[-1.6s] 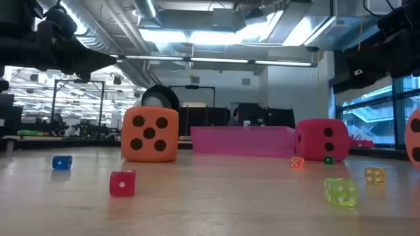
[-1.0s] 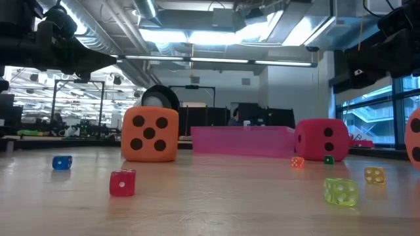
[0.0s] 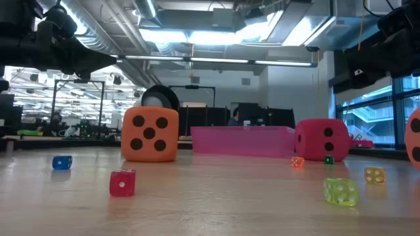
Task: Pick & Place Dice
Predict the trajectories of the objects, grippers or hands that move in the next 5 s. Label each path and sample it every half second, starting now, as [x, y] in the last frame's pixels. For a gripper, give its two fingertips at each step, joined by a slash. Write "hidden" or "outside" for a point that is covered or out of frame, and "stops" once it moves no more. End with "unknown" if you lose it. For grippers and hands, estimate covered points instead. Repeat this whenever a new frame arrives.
robot's left gripper: [115, 69]/[115, 68] [115, 69]/[115, 68] [115, 69]/[115, 68] [115, 69]/[115, 69] [116, 68]/[116, 68] [115, 54]/[115, 54] [117, 40]/[113, 35] [130, 25]/[122, 12] [138, 23]/[134, 9] [112, 42]/[106, 28] [89, 56]/[83, 40]

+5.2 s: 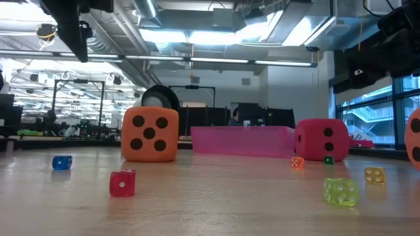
robot's left gripper: [85, 60]/[76, 45] [49, 70]/[34, 62] [7, 68]/outside outside outside outside outside outside outside outside outside

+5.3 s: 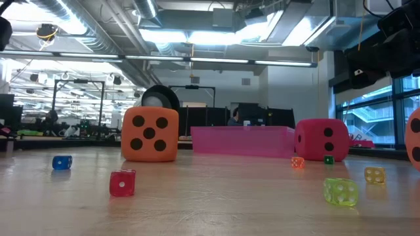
large light pink foam die: hidden hidden hidden hidden [162, 62] [215, 65] [228, 101] [224, 113] stops
robot's left gripper: outside outside outside [19, 100]/outside [152, 58]/[156, 57] [212, 65]/[218, 64] [223, 101]/[229, 110] [216, 106]/[222, 117] stops
robot's right gripper: [350, 58]/[347, 59] [350, 58]/[347, 59] [350, 58]/[347, 59] [350, 58]/[347, 59] [350, 58]/[347, 59] [350, 58]/[347, 59] [350, 58]/[347, 59] [349, 59]/[347, 58] [334, 30]/[333, 31] [329, 39]/[329, 40] [329, 39]/[329, 39]

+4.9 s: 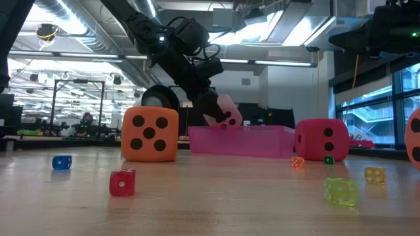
large light pink foam die: [222, 113] [222, 113] [218, 125] [214, 137] stops
robot's left gripper: [217, 105]/[222, 116] [216, 104]/[222, 116] [214, 103]/[221, 116] [212, 102]/[220, 116] [204, 67]/[215, 80] [166, 46]/[175, 48] [154, 61]/[163, 63] [158, 54]/[168, 56] stops
robot's right gripper: [329, 39]/[329, 39] [329, 39]/[329, 39] [329, 39]/[329, 39] [329, 39]/[329, 39] [329, 37]/[329, 38] [330, 30]/[329, 31] [328, 31]/[327, 38] [317, 46]/[316, 56] [307, 46]/[304, 57] [290, 45]/[290, 50] [305, 73]/[298, 72]

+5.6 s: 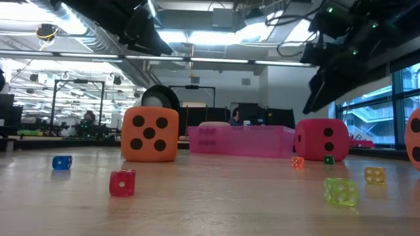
robot's right gripper: [312, 113]/[304, 115] [317, 123]/[307, 127] [307, 105]/[298, 109] [321, 125]/[311, 124] [316, 116]/[305, 117] [316, 123]/[307, 124] [315, 125]/[307, 124] [318, 117]/[306, 118] [322, 126]/[305, 125] stops

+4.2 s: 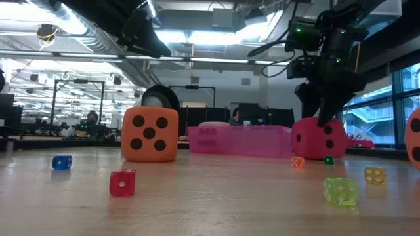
robot's right gripper: [321, 128]/[305, 127] [321, 126]/[305, 125] [320, 128]/[306, 127] [321, 126]/[308, 125] [318, 108]/[309, 110] [318, 108]/[309, 113] [315, 109]/[307, 113] [313, 108]/[311, 114] [323, 115]/[319, 117] [327, 112]/[317, 117] [326, 120]/[315, 123]

